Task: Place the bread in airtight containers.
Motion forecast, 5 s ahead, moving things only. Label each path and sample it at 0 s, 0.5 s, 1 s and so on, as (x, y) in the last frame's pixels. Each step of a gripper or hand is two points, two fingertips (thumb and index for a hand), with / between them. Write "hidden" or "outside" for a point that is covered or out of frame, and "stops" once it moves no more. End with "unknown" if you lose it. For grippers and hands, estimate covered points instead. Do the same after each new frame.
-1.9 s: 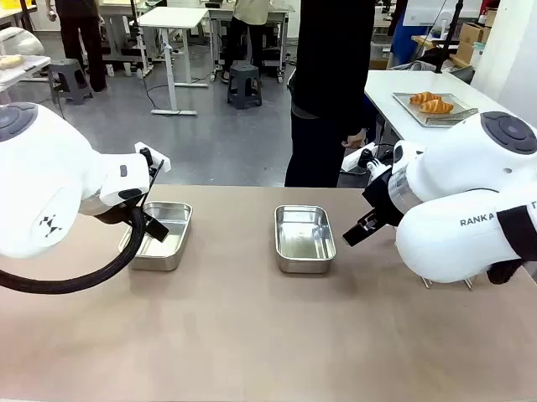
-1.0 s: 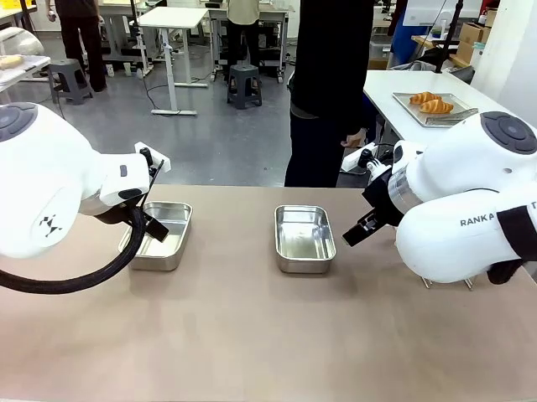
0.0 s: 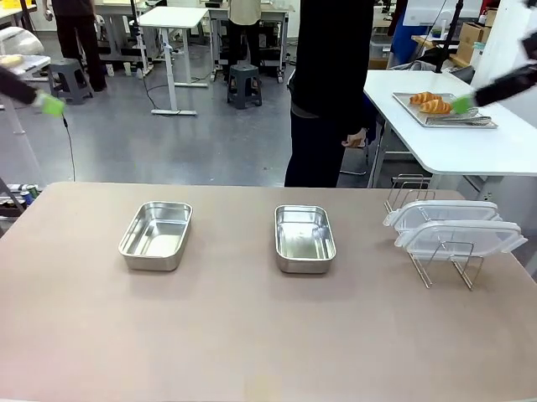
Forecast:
golden croissant: (436, 106) (436, 106) (436, 106) (436, 106) (436, 106) (436, 106) (436, 103) (428, 89) (387, 80) (327, 78) (273, 80)
golden croissant: (425, 98) (425, 98) (425, 98) (425, 98) (425, 98) (425, 98) (425, 95) (420, 81) (395, 75) (351, 76) (305, 81)
metal baking tray: (443, 111) (443, 111) (443, 111) (443, 111) (443, 111) (443, 111) (442, 108) (434, 93) (397, 87) (336, 85) (278, 88)
metal tongs: (459, 118) (459, 118) (459, 118) (459, 118) (459, 118) (459, 118) (458, 116) (451, 100) (385, 90) (302, 83) (228, 81)
hand on the left: (363, 142)/(357, 147) (361, 142)/(353, 147) (361, 142)/(354, 147) (363, 142)/(357, 147) (378, 139)/(373, 145) (439, 122)/(435, 131) (454, 119)/(450, 128) (442, 105)/(437, 113) (372, 91)/(371, 101) (286, 81)/(286, 92) (222, 76)/(216, 86)
hand on the right: outside outside outside outside outside outside outside (405, 70)/(411, 73) (395, 67)/(402, 70) (365, 70)/(372, 74) (328, 77)/(337, 84)
robot's left gripper: (59, 113)/(41, 99) outside outside outside stops
robot's right gripper: (483, 97)/(457, 108) outside outside outside stops

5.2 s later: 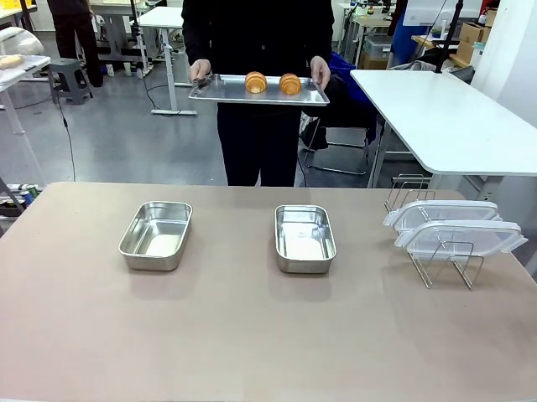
golden croissant: (256, 82) (242, 95) (220, 112) (224, 115) (237, 109) (245, 104) (238, 103) stops
golden croissant: (289, 84) (279, 97) (259, 116) (266, 117) (279, 112) (285, 106) (279, 104) stops
metal baking tray: (259, 90) (243, 103) (220, 121) (224, 125) (237, 119) (248, 113) (242, 111) stops
metal tongs: (202, 82) (184, 94) (159, 111) (158, 114) (172, 108) (182, 105) (175, 106) stops
hand on the left: (203, 75)/(194, 84) (185, 87)/(175, 95) (159, 103)/(148, 109) (159, 106)/(148, 111) (174, 100)/(163, 106) (182, 96)/(171, 101) (174, 99)/(164, 105) stops
hand on the right: (315, 80)/(324, 88) (309, 93)/(317, 103) (287, 108)/(299, 120) (295, 111)/(308, 122) (313, 109)/(321, 120) (321, 106)/(326, 115) (313, 102)/(320, 111) stops
robot's left gripper: outside outside outside outside outside (52, 140)/(40, 125) (99, 148)/(68, 138) (105, 152)/(69, 145) (120, 171)/(83, 160) (134, 199)/(94, 189) (135, 224)/(96, 216)
robot's right gripper: outside outside outside outside outside (451, 147)/(445, 155) (398, 174)/(369, 181) (393, 181)/(363, 185) (381, 187)/(346, 191) (356, 204)/(318, 205) (353, 222)/(315, 222)

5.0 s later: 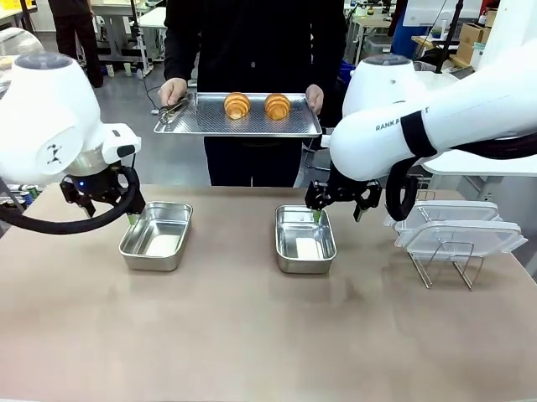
stainless steel container: (156, 235) (156, 235) (156, 235) (155, 236) (152, 236) (151, 219) (151, 198) (150, 187) stops
stainless steel container: (305, 239) (305, 239) (305, 239) (307, 240) (309, 239) (316, 222) (328, 200) (342, 188) stops
golden croissant: (237, 106) (237, 106) (237, 107) (237, 108) (237, 107) (238, 105) (238, 104) (238, 104) (237, 108) (233, 113) (218, 109)
metal baking tray: (239, 114) (239, 115) (239, 116) (239, 117) (240, 116) (241, 114) (241, 113) (241, 113) (240, 116) (238, 122) (240, 126)
metal tongs: (173, 110) (173, 111) (173, 112) (173, 113) (173, 112) (174, 109) (175, 108) (175, 108) (179, 107) (200, 104) (214, 90)
hand on the left: (172, 102)/(163, 108) (172, 103)/(163, 109) (173, 104)/(163, 110) (172, 105)/(163, 111) (173, 104)/(163, 110) (174, 102)/(164, 108) (174, 100)/(165, 107) (174, 100)/(165, 107) (197, 96)/(163, 107) (210, 95)/(188, 102) (219, 78)/(198, 87)
robot's left gripper: (135, 224)/(96, 216) (143, 233)/(105, 229) (143, 238)/(117, 235) (140, 238)/(121, 236) (132, 237)/(130, 237) (134, 227)/(132, 227) (129, 195)/(127, 195) stops
robot's right gripper: (353, 222)/(315, 222) (351, 240)/(314, 240) (338, 245)/(327, 245) (332, 247)/(331, 247) (333, 246)/(331, 246) (334, 235)/(332, 235) (361, 198)/(359, 198) (367, 196)/(365, 195) stops

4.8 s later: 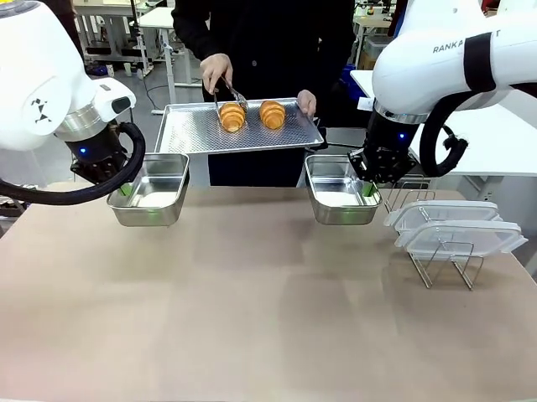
stainless steel container: (149, 189) (149, 189) (149, 189) (149, 189) (149, 191) (145, 210) (142, 235) (143, 249) stops
golden croissant: (232, 116) (198, 99) (157, 185) (163, 191) (162, 193) (158, 210) (154, 236) (155, 250) stops
golden croissant: (272, 114) (277, 115) (278, 111) (278, 114) (273, 112) (263, 110) (250, 108) (252, 105) (261, 105) (257, 113) (263, 109)
metal baking tray: (237, 126) (243, 127) (246, 125) (246, 127) (239, 124) (229, 122) (215, 118) (218, 116) (224, 116) (219, 127) (224, 128)
metal tongs: (227, 96) (196, 80) (159, 151) (164, 130) (183, 121) (182, 116) (168, 110) (168, 108) (177, 103) (229, 91) (249, 91)
hand on the left: (229, 84)/(210, 92) (203, 70)/(180, 80) (170, 128)/(146, 139) (176, 111)/(151, 122) (192, 111)/(168, 118) (185, 110)/(163, 117) (155, 103)/(141, 114) (153, 99)/(136, 117) (184, 99)/(164, 109) (227, 83)/(211, 93) (241, 79)/(229, 92)
hand on the right: (305, 110)/(312, 116) (309, 110)/(316, 116) (307, 105)/(315, 111) (310, 107)/(316, 114) (305, 108)/(312, 114) (295, 107)/(303, 114) (281, 106)/(288, 112) (283, 102)/(290, 107) (294, 102)/(300, 108) (291, 110)/(297, 115) (296, 111)/(302, 117)
robot's left gripper: (130, 193)/(128, 193) (130, 193)/(128, 193) (130, 193)/(128, 193) (130, 193)/(128, 193) (130, 193)/(128, 193) (121, 218)/(119, 218) (120, 243)/(118, 243) (128, 254)/(121, 254) (133, 245)/(114, 245) (127, 172)/(96, 175) (19, 164)/(14, 158)

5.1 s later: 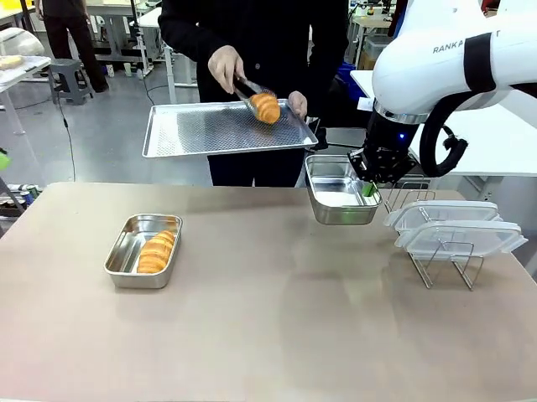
stainless steel container: (342, 189) (342, 189) (342, 189) (342, 189) (342, 189) (329, 214) (320, 242) (320, 248) stops
golden croissant: (264, 107) (294, 142) (324, 178) (336, 192) (336, 192) (324, 216) (316, 244) (315, 250) stops
metal baking tray: (226, 128) (232, 127) (239, 125) (233, 119) (215, 118) (228, 109) (272, 101) (334, 91) (386, 78) (418, 80) (430, 93)
metal tongs: (251, 92) (261, 101) (272, 109) (179, 105) (166, 112) (176, 104) (228, 98) (317, 94) (399, 85) hidden (447, 100)
hand on the left: (243, 80)/(231, 92) (254, 87)/(242, 98) (266, 94)/(252, 104) (195, 100)/(172, 107) (176, 105)/(151, 113) (168, 94)/(150, 109) (203, 90)/(197, 110) (286, 92)/(287, 110) (377, 85)/(372, 99) outside outside
hand on the right: (297, 111)/(304, 116) (301, 109)/(308, 115) (305, 108)/(311, 114) (300, 106)/(306, 111) (282, 104)/(289, 109) (293, 98)/(299, 102) (321, 84)/(328, 88) (345, 69)/(354, 72) (351, 55)/(361, 57) (371, 54)/(379, 57) outside
robot's left gripper: (5, 168)/(4, 158) outside outside/(7, 161) outside/(3, 162) stops
robot's right gripper: (367, 196)/(365, 196) (367, 196)/(365, 196) (367, 196)/(365, 196) (367, 196)/(365, 196) (367, 196)/(365, 196) (355, 219)/(353, 218) (344, 250)/(342, 250) (349, 254)/(336, 254) (360, 237)/(332, 235) (376, 162)/(340, 162) (400, 131)/(376, 139)

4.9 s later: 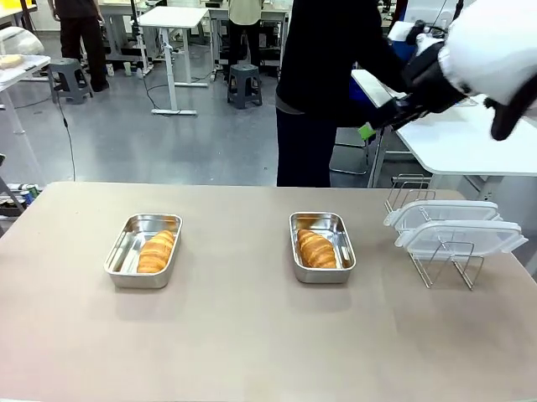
metal baking tray: (429, 90) (436, 106) stops
metal tongs: (446, 98) (451, 111) stops
hand on the left: outside (454, 116)/(448, 126) (455, 119)/(449, 128) (433, 122)/(425, 131) (347, 136)/(337, 141) (360, 137)/(352, 142) (352, 138)/(343, 144) (338, 156)/(333, 163) (281, 131)/(276, 137) (232, 140)/(229, 146) (193, 147)/(191, 154)
hand on the right: outside outside outside outside outside outside outside (354, 117)/(360, 125) (346, 127)/(351, 133) (310, 135)/(314, 142) (282, 141)/(284, 148)
robot's right gripper: (392, 130)/(364, 136) (436, 142)/(426, 154) (442, 152)/(441, 163) (443, 150)/(439, 162) (444, 151)/(440, 162) (447, 162)/(452, 185) (474, 185)/(500, 224) (480, 203)/(504, 243) (476, 219)/(499, 256) (476, 235)/(481, 242) (474, 230)/(480, 242)

